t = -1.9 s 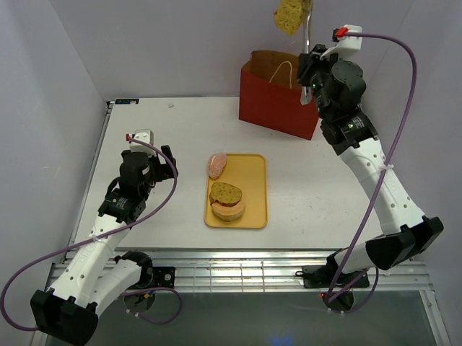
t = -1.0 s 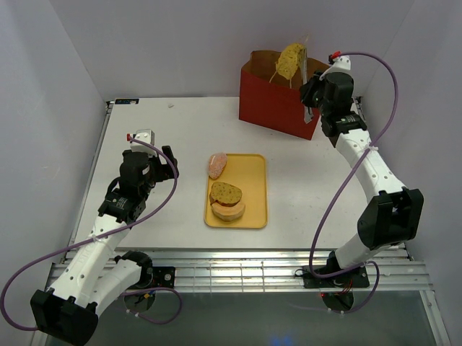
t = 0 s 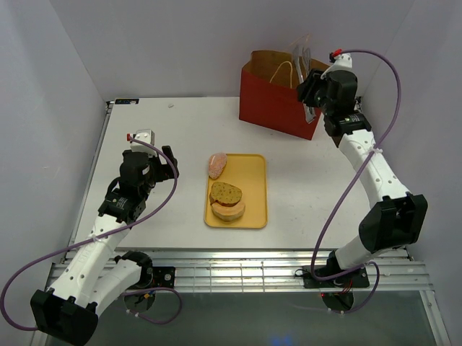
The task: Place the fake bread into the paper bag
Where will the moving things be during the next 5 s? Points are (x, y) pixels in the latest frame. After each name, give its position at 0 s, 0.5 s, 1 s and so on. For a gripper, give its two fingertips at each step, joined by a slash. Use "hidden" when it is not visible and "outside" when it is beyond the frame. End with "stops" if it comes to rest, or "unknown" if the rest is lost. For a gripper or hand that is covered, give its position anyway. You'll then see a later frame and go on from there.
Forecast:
metal tongs: (305, 83) (316, 98) (292, 141) (269, 187) (266, 215) (260, 210) (249, 190) (243, 179) (238, 176) (235, 176) (234, 174)
robot's right gripper: (299, 87)/(309, 89) (310, 100)/(320, 101) (288, 147)/(297, 145) (266, 195)/(274, 191) (264, 223)/(271, 218) (258, 216)/(265, 214) (246, 193)/(255, 192) (237, 183)/(248, 183) (233, 181)/(245, 182) (230, 183)/(241, 184) (230, 182)/(238, 182)

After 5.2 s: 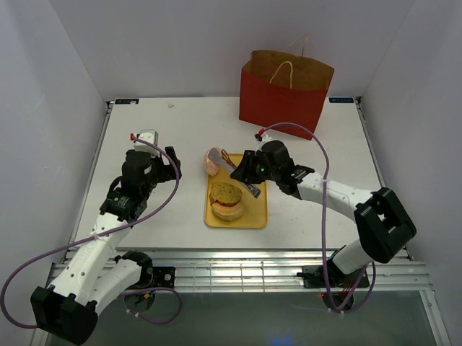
pink sugared bun: (213, 161) (225, 117) (259, 63) (287, 37) (287, 49) (282, 63) hidden hidden hidden hidden hidden
metal tongs: (234, 171) (246, 135) (275, 91) (298, 65) (297, 71) (294, 81) (301, 79) (304, 82) (303, 117) (298, 163) (302, 184)
robot's right gripper: (231, 175)/(238, 176) (237, 139)/(244, 138) (271, 95)/(279, 96) (293, 68)/(302, 71) (292, 68)/(301, 71) (290, 87)/(301, 90) (295, 83)/(307, 87) (299, 83)/(312, 86) (299, 123)/(311, 123) (293, 175)/(304, 175) (297, 188)/(309, 190)

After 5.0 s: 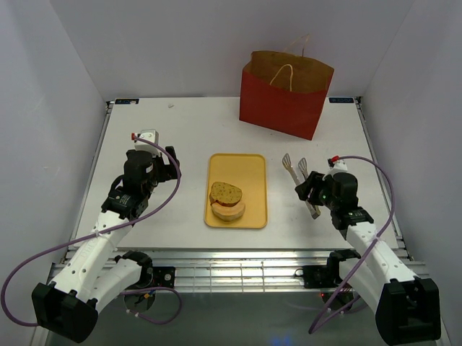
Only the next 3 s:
metal tongs: (302, 184) (302, 188) (298, 190) (294, 190) stops
robot's right gripper: (297, 187)/(309, 189) (296, 191)/(309, 193) (291, 193)/(306, 195) (287, 193)/(305, 193) (290, 164)/(312, 165) (303, 149)/(327, 151) (301, 156)/(325, 159)

